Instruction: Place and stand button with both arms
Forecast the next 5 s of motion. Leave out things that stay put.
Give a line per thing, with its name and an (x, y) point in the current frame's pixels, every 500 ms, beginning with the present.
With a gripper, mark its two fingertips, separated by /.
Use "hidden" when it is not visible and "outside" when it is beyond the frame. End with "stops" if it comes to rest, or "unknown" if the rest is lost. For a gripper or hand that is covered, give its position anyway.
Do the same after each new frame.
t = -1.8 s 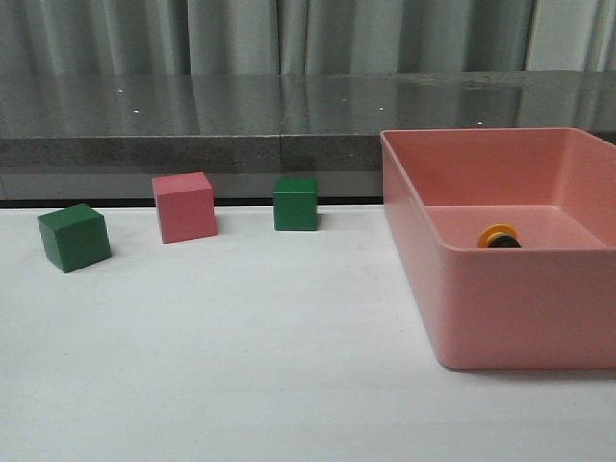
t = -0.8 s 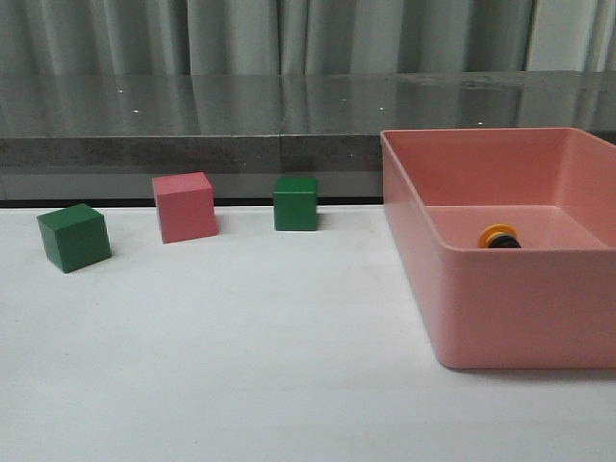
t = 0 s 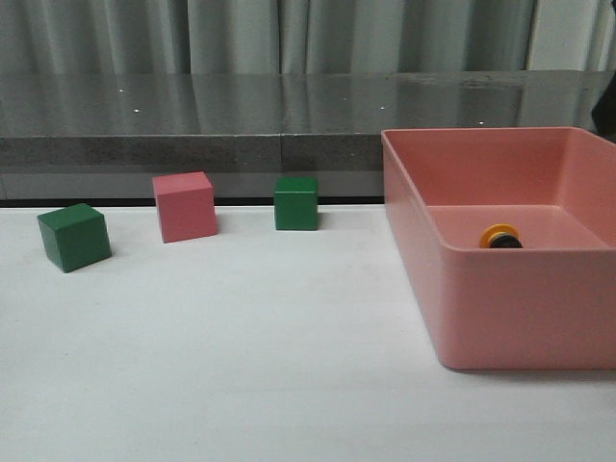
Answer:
yellow-capped push button: (506, 249) (506, 249) (505, 251) (500, 205) (449, 154) (336, 209) (223, 264) (228, 295) stops
robot's right gripper: outside (509, 156)/(566, 158) (494, 275)/(546, 274) (499, 276)/(536, 275) (459, 92)/(492, 89) (300, 165)/(314, 148) (239, 287)/(247, 264) (244, 320)/(251, 296) (233, 265)/(249, 229) (336, 41)/(343, 39) outside

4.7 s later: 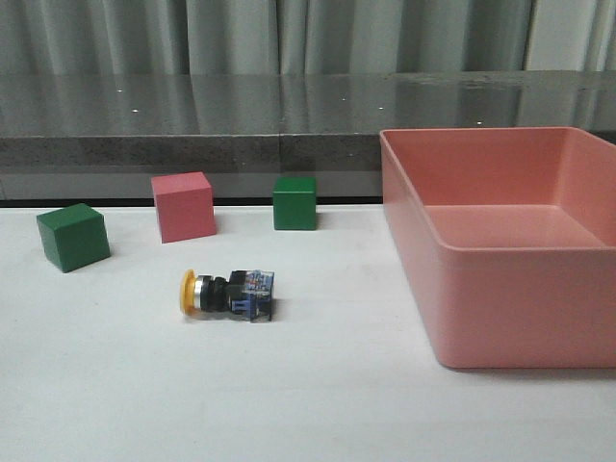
robot's left gripper: outside outside outside outside outside outside outside outside (24, 108)/(77, 124) (163, 132)/(179, 149) (181, 227)/(185, 252)

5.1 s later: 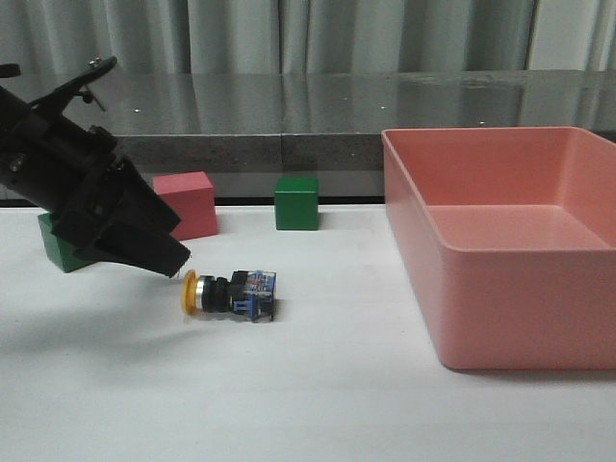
yellow-capped push button: (228, 295) (228, 295) (229, 294) (232, 294) (221, 264) (195, 184) (153, 163) (129, 221) (150, 273) (155, 277) (156, 277)
robot's left gripper: (182, 231)/(186, 256) (199, 218)/(194, 251) (218, 254)/(215, 287) (222, 288)/(220, 319) (222, 291)/(219, 306) (173, 157)/(168, 165) (128, 148)/(125, 162) (100, 191)/(98, 211) (132, 246)/(130, 268) (138, 249)/(136, 271) (138, 249)/(136, 271)

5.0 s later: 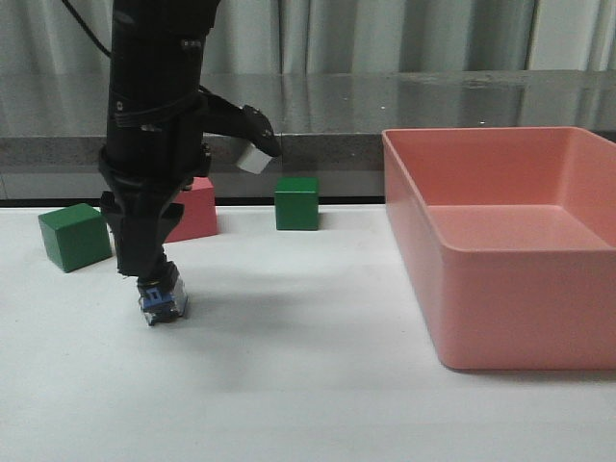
robot's left gripper: (138, 250)/(136, 272) (142, 252)/(140, 274) (145, 252)/(141, 289) (150, 232)/(148, 276) (141, 137)/(148, 177) outside outside outside stops

